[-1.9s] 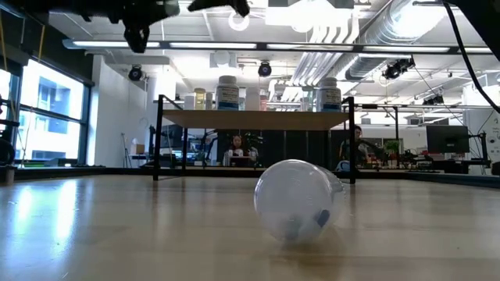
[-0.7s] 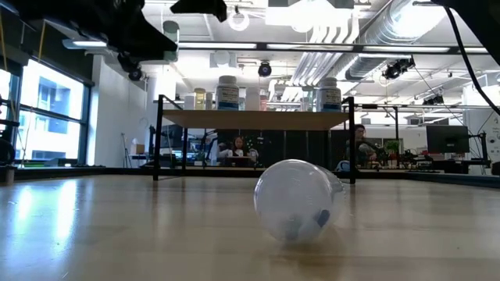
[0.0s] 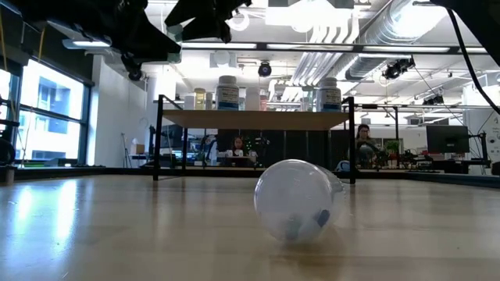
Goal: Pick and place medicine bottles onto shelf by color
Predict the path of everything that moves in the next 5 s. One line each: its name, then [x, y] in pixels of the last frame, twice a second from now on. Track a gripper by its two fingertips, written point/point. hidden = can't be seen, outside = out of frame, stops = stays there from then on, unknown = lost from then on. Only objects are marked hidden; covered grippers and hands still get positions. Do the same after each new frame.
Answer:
small green translucent bottle: [174, 43] [177, 38] [177, 38] [177, 37] [186, 23] [193, 9] [226, 2] hidden [274, 17] [271, 44] [274, 52]
robot's left gripper: [181, 57]/[181, 52] [183, 49]/[183, 44] [184, 49]/[183, 44] [183, 53]/[182, 42] [174, 54]/[173, 41] [170, 51]/[166, 39] [174, 40]/[173, 29] [167, 31]/[175, 24] [163, 32]/[172, 27] stops
robot's right gripper: [168, 23]/[176, 37] [169, 25]/[176, 36] [170, 26]/[175, 35] [171, 27]/[177, 36] [181, 18]/[188, 27] outside/[191, 7] outside/[222, 3] outside [269, 17]/[272, 22] [264, 39]/[269, 44] [270, 48]/[275, 51]

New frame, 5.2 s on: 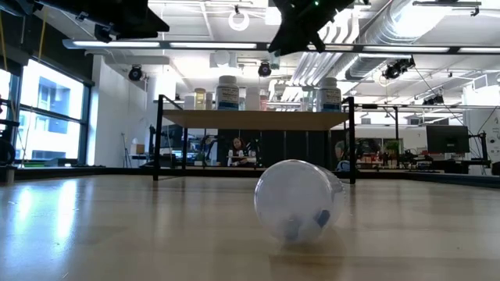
small green translucent bottle: [275, 55] [277, 73] [276, 83] [278, 90] [280, 95] stops
robot's left gripper: [160, 34]/[170, 29] [161, 34]/[171, 29] [164, 33]/[173, 28] [165, 34]/[174, 28] [165, 34]/[174, 28] [165, 34]/[174, 28] [165, 34]/[174, 28] [165, 34]/[174, 28] [168, 49]/[173, 44] [150, 89]/[147, 84] [138, 102]/[134, 98]
robot's right gripper: [269, 51]/[274, 55] [273, 66]/[280, 70] [268, 80]/[276, 81] [269, 86]/[277, 88] [273, 92]/[282, 94] [276, 96]/[285, 97] [274, 95]/[288, 97] [269, 84]/[283, 86] [251, 51]/[264, 57] outside/[239, 4] outside/[254, 1]

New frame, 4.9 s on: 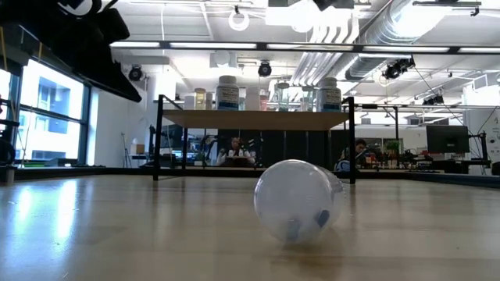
clear pill bottle with white cap: [299, 201] [299, 201] [299, 201] [299, 201] [302, 200] [310, 198] [287, 182] [223, 136] [133, 34] [125, 2] hidden
robot's left gripper: [140, 101]/[136, 96] [136, 105]/[131, 101] [136, 105]/[131, 100] [136, 104]/[132, 99] [136, 104]/[132, 99] [136, 104]/[132, 99] [136, 104]/[132, 99] [128, 104]/[118, 93] [116, 83]/[97, 58] [120, 30]/outside outside
robot's right gripper: outside [231, 17]/[262, 42] [266, 52]/[317, 75] [297, 76]/[348, 95] [293, 107]/[347, 127] [287, 176]/[354, 199] [301, 205]/[363, 224] [191, 137]/[219, 161] [119, 17]/[128, 43] outside outside

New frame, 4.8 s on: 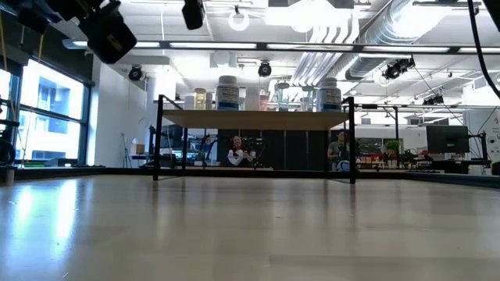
clear pill bottle with white cap: hidden hidden [163, 1] [167, 3] [168, 5] [170, 6] [171, 11] [173, 31] [174, 51] [177, 65] [180, 74]
robot's left gripper: [115, 3]/outside [117, 18]/outside [135, 23]/outside [163, 13]/outside [176, 7]/outside [177, 13]/outside [175, 6]/outside [174, 26]/[162, 12] [174, 62]/[167, 58] [177, 59]/[174, 59] [182, 68]/[180, 67]
robot's right gripper: outside outside outside/[162, 6] outside/[169, 16] outside/[170, 16] outside/[171, 17] outside/[172, 18] [163, 4]/[185, 35] [179, 10]/[201, 35] [201, 17]/[219, 35] [217, 24]/[233, 39]

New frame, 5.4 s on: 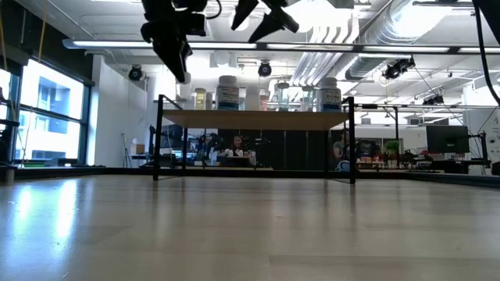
clear pill bottle with white cap: [183, 87] [183, 90] [183, 93] stops
robot's left gripper: [184, 83]/[182, 81] [185, 93]/[183, 91] [184, 94]/[182, 92] [184, 85]/[182, 83] [176, 43]/[174, 31] [152, 24]/[145, 5] [130, 36]/[119, 18] [135, 65]/[124, 49] [137, 83]/[127, 69] stops
robot's right gripper: [233, 30]/[248, 42] [238, 25]/[252, 38] [242, 21]/[256, 33] [243, 22]/[256, 34] [245, 23]/[258, 35] [236, 12]/[250, 27] outside/[243, 14] outside outside/[327, 1] [361, 36]/[364, 48] [380, 66]/[380, 80]

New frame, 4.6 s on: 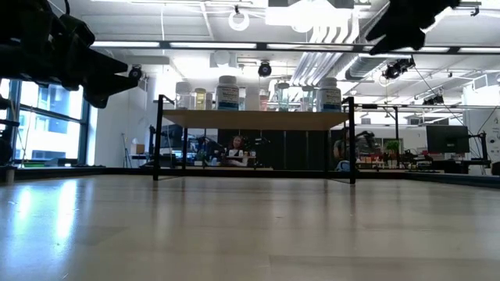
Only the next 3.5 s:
robot's right gripper: [365, 41]/[368, 54] [384, 66]/[383, 82] [392, 64]/[386, 84] [388, 63]/[381, 85] stops

